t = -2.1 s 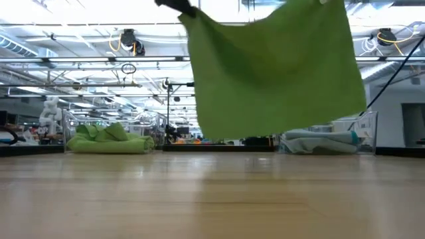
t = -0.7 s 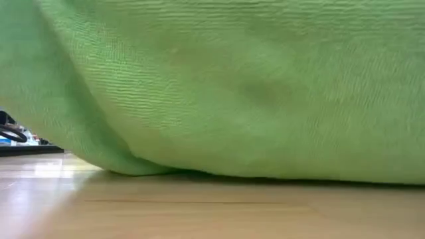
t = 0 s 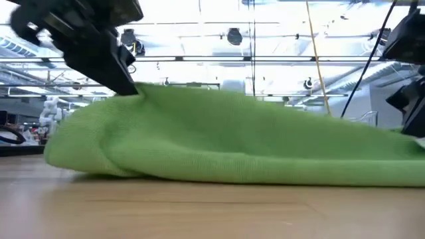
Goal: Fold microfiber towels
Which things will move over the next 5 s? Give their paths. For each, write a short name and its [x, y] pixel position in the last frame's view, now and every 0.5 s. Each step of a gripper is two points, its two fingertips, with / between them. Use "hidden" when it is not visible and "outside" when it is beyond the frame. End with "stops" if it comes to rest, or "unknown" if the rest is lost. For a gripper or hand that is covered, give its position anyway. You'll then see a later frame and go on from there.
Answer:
green microfiber towel: [239, 141] [236, 146] [239, 156] [242, 165] [244, 165] [252, 164] [252, 164] [252, 164] [253, 163] stops
robot's left gripper: [136, 98]/[135, 98] [145, 106]/[144, 105] [145, 101]/[142, 97] [135, 109]/[135, 105] [121, 134]/[122, 132] [124, 132]/[124, 131] [122, 142]/[125, 136] [123, 154]/[126, 151] [130, 169]/[131, 168] [141, 132]/[141, 132] [142, 141]/[142, 141]
robot's right gripper: [405, 135]/[404, 135] [386, 136]/[381, 138] [388, 117]/[378, 128] [404, 145]/[384, 144] [388, 153]/[386, 152] [376, 147]/[376, 147] [374, 143]/[372, 143] [361, 105]/[353, 111] [344, 66]/[333, 79] [354, 160]/[350, 159] [359, 186]/[358, 185]

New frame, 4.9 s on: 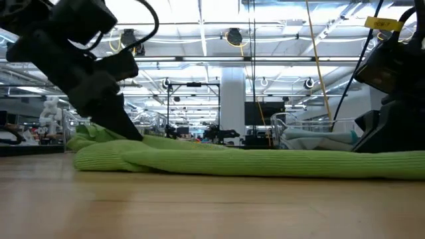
green microfiber towel: [256, 161] [256, 163] [258, 160] [266, 156] [276, 161] [286, 166] [282, 170] [282, 173] [282, 173] [282, 173] [279, 172]
robot's left gripper: [141, 140]/[141, 140] [140, 145]/[140, 145] [138, 127]/[142, 120] [141, 141]/[140, 134] [134, 173]/[134, 174] [145, 160]/[146, 160] [153, 117]/[153, 116] [121, 133]/[132, 124] [112, 150]/[133, 140] [124, 159]/[142, 150] [132, 156]/[132, 156]
robot's right gripper: [358, 185]/[358, 185] [353, 179]/[353, 179] [343, 131]/[343, 131] [368, 131]/[367, 131] [394, 144]/[372, 151] [392, 177]/[388, 180] [355, 164]/[353, 167] [335, 90]/[324, 109] [264, 88]/[265, 102] [223, 86]/[229, 95] [189, 117]/[199, 122]

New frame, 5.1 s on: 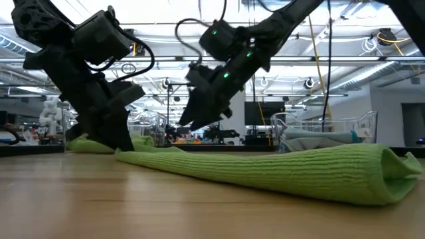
green microfiber towel: [278, 172] [275, 171] [275, 171] [268, 165] [259, 158] [251, 148] [242, 136] [237, 125] [240, 133] [244, 133] [253, 140]
robot's left gripper: [132, 155]/[133, 155] [134, 154]/[134, 154] [134, 153]/[135, 153] [142, 147]/[142, 147] [164, 122]/[164, 122] [182, 91]/[182, 91] [191, 77]/[191, 77] [193, 66]/[193, 66] [199, 93]/[199, 93] [198, 95]/[198, 94] [194, 97]/[193, 96]
robot's right gripper: [185, 123]/[195, 127] [180, 147]/[191, 151] [181, 153]/[190, 154] [190, 162]/[190, 162] [203, 133]/[203, 133] [225, 92]/[225, 92] [249, 88]/[249, 88] [267, 81]/[267, 81] [282, 98]/[282, 98] [292, 107]/[292, 107] [308, 120]/[308, 120]

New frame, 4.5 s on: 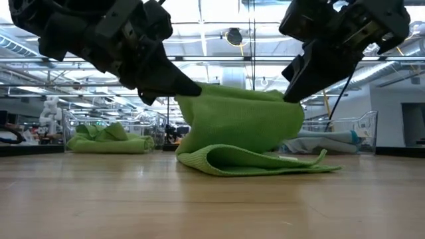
green microfiber towel: [244, 133] [253, 140] [261, 146] [268, 150] [269, 151] [267, 152] [262, 155] stops
robot's left gripper: [198, 95]/[198, 94] [194, 97]/[193, 96] [194, 111]/[194, 111] [193, 100]/[193, 99] [200, 104]/[200, 98] [247, 125]/[251, 122] [230, 137]/[233, 134] [215, 137]/[221, 133] [192, 160]/[215, 147] [172, 160]/[195, 149] [171, 165]/[189, 157]
robot's right gripper: [292, 107]/[292, 107] [308, 120]/[308, 120] [316, 117]/[316, 117] [331, 128]/[322, 132] [371, 98]/[330, 124] [287, 87]/[279, 96] [294, 172]/[294, 172] [287, 95]/[285, 96] [288, 114]/[282, 117] [271, 117]/[271, 123] [266, 118]/[268, 132]

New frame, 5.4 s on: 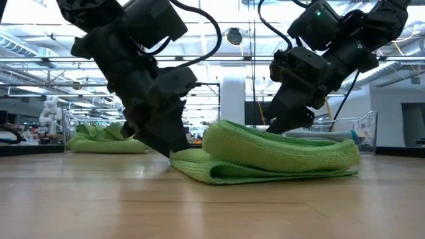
green microfiber towel: [268, 155] [259, 155] [244, 153] [246, 153] [254, 145] [249, 134] [252, 129] [264, 134] [272, 137] [274, 139] [274, 154]
robot's left gripper: [176, 166]/[185, 163] [181, 162]/[182, 162] [183, 159]/[183, 159] [186, 156]/[186, 156] [201, 131]/[201, 132] [207, 103]/[207, 103] [215, 83]/[216, 83] [238, 89]/[238, 89] [255, 97]/[258, 93] [270, 71]/[280, 49] [281, 126]/[295, 114]
robot's right gripper: [264, 117]/[268, 132] [250, 109]/[251, 121] [246, 143]/[246, 156] [258, 156]/[257, 161] [253, 126]/[253, 126] [265, 107]/[265, 107] [280, 109]/[280, 109] [289, 121]/[289, 121] [296, 126]/[290, 124] [341, 103]/[310, 112] [295, 72]/[280, 86]

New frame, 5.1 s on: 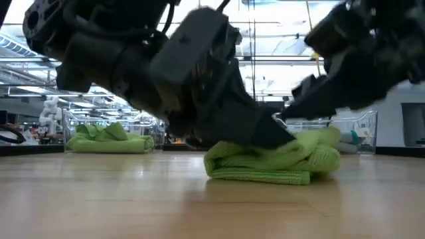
green microfiber towel: [274, 158] [268, 161] [243, 159] [218, 157] [194, 155] [183, 154] [176, 153] [180, 152] [185, 151] [190, 149] [197, 142]
robot's left gripper: [277, 148]/[291, 140] [255, 181]/[265, 184] [199, 104]/[194, 98] [198, 131]/[202, 121] [147, 163]/[138, 168] [127, 111]/[119, 107] [160, 115]/[165, 114] [170, 160]/[176, 163] [181, 165]/[186, 168] [185, 163]/[190, 166] [191, 101]/[199, 97]
robot's right gripper: [292, 105]/[282, 111] [286, 154]/[286, 154] [277, 84]/[272, 94] [253, 101]/[249, 106] [231, 157]/[231, 157] [221, 105]/[220, 107] [289, 152]/[264, 129] [268, 160]/[242, 129] [253, 179]/[224, 150] [245, 183]/[229, 169] [232, 164]/[231, 164]

